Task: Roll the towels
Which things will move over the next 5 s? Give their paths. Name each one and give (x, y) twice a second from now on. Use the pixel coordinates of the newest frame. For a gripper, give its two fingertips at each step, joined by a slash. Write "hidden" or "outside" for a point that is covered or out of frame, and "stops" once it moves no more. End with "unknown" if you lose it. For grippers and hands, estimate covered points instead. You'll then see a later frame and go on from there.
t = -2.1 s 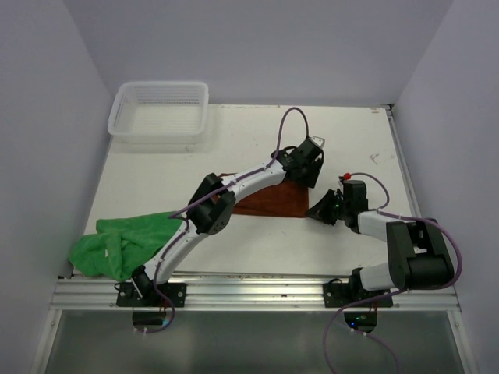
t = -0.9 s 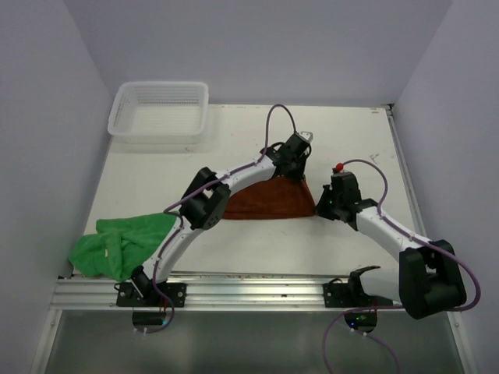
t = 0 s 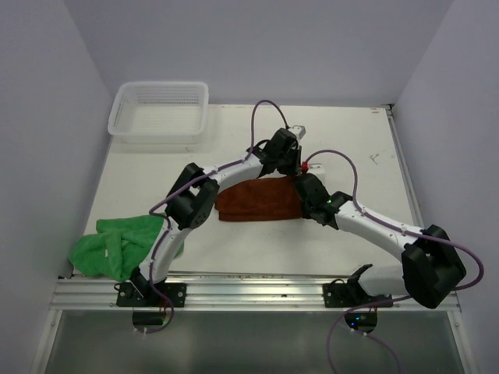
robot's left gripper: (300, 172)/(301, 172) (294, 173)/(295, 173) (290, 177)/(291, 177) (288, 179)/(288, 179) (286, 178)/(286, 178) (286, 178)/(286, 178) (285, 178)/(286, 178) (285, 177)/(286, 178) (279, 171)/(289, 173) (288, 169)/(301, 171) (280, 169)/(294, 170)
robot's right gripper: (309, 209)/(309, 209) (303, 212)/(303, 212) (298, 214)/(298, 214) (293, 215)/(297, 215) (293, 198)/(306, 200) (293, 204)/(306, 210) (293, 206)/(299, 209) (293, 207)/(293, 207) (300, 208)/(300, 208) stops

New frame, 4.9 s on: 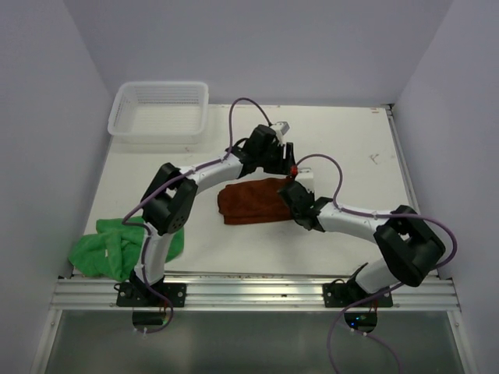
robot's left gripper: (284, 170)/(298, 171) (275, 168)/(288, 169) (275, 166)/(288, 167) (279, 173)/(288, 174) (288, 177)/(294, 179) (284, 183)/(288, 184) (280, 185)/(283, 185) (284, 186)/(287, 186) (280, 185)/(282, 185) stops
robot's right gripper: (301, 208)/(301, 208) (294, 207)/(295, 207) (290, 207)/(290, 207) (288, 206)/(289, 206) (288, 206)/(288, 206) (289, 207)/(289, 207) (289, 207)/(289, 207) (292, 213)/(299, 208) (280, 214)/(294, 210) (292, 205)/(308, 205) (289, 205)/(302, 210)

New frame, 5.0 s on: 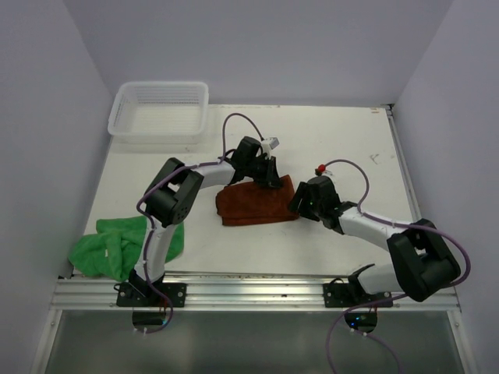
brown towel: (257, 203) (257, 203) (259, 203) (258, 203) (256, 202) (251, 201) stops
robot's left gripper: (280, 185)/(282, 186) (279, 184)/(281, 185) (279, 171)/(281, 171) (278, 169)/(281, 169) (277, 173)/(279, 173) (273, 181)/(275, 181) (270, 177)/(272, 177) (273, 176)/(275, 177) (270, 185)/(272, 185) stops
robot's right gripper: (288, 206)/(301, 210) (291, 209)/(291, 209) (292, 204)/(292, 204) (291, 203)/(292, 203) (288, 204)/(288, 204) (280, 202)/(280, 202) (275, 200)/(275, 200) (275, 201)/(275, 201) (278, 201)/(278, 201) (279, 203)/(281, 201) (272, 200)/(282, 197)

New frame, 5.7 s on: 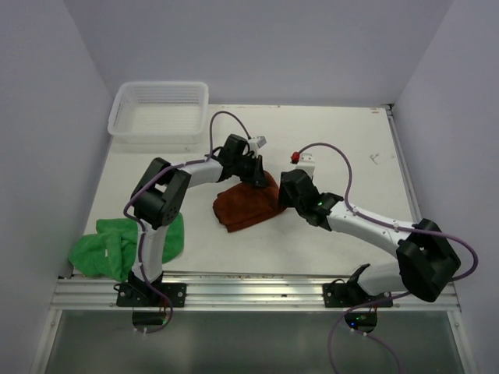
robot's left gripper: (267, 185)/(268, 185) (266, 185)/(266, 185) (263, 186)/(264, 186) (262, 181)/(262, 181) (262, 174)/(262, 174) (262, 175)/(262, 175) (263, 187)/(263, 187) stops
robot's right gripper: (281, 192)/(293, 193) (276, 195)/(288, 198) (273, 198)/(278, 199) (273, 202)/(274, 202) (274, 200)/(274, 200) (264, 207)/(265, 206) (264, 207)/(264, 207) (264, 209)/(267, 206) (266, 202)/(277, 198) (272, 199)/(286, 200) (264, 208)/(276, 209)

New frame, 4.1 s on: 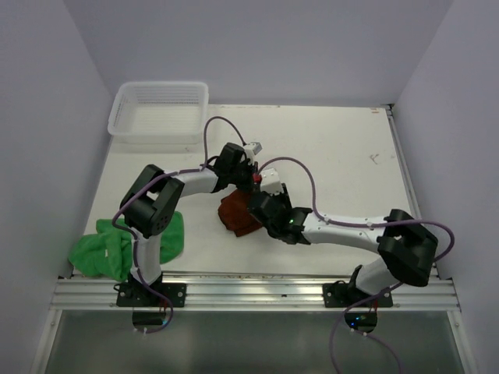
brown towel: (250, 210) (250, 210) (248, 210) (247, 211) (246, 215) (243, 220) stops
robot's left gripper: (263, 190)/(263, 190) (263, 190)/(263, 190) (263, 190)/(263, 190) (262, 186)/(262, 186) (261, 174)/(261, 174) (254, 195)/(254, 195) (251, 200)/(251, 200) stops
robot's right gripper: (270, 201)/(281, 197) (269, 201)/(284, 202) (266, 210)/(273, 211) (269, 211)/(273, 211) (264, 215)/(267, 214) (254, 221)/(257, 218) (254, 223)/(258, 218) (250, 214)/(263, 207) (258, 208)/(274, 205) (249, 218)/(265, 216) (254, 222)/(263, 220)

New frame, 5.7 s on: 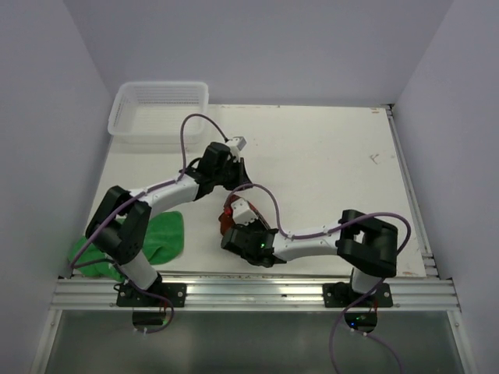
brown towel: (242, 222) (242, 226) (241, 230) (240, 232) (240, 234) (239, 235) (240, 233) (245, 226) (233, 234) (235, 236) (237, 238)
robot's left gripper: (252, 185)/(252, 185) (246, 211)/(246, 211) (245, 222)/(245, 222) (245, 221)/(245, 221) (244, 223)/(244, 223) (242, 224)/(242, 224) (241, 204)/(241, 204) (237, 196)/(237, 196) (238, 205)/(240, 205) (236, 222)/(238, 222) (237, 222)/(238, 222)
robot's right gripper: (256, 225)/(261, 222) (251, 234)/(255, 229) (248, 236)/(259, 227) (250, 231)/(267, 221) (248, 227)/(264, 222) (247, 234)/(254, 232) (254, 231)/(255, 231) (255, 227)/(257, 226) (239, 236)/(240, 235) (242, 240)/(245, 237) (242, 240)/(257, 231)

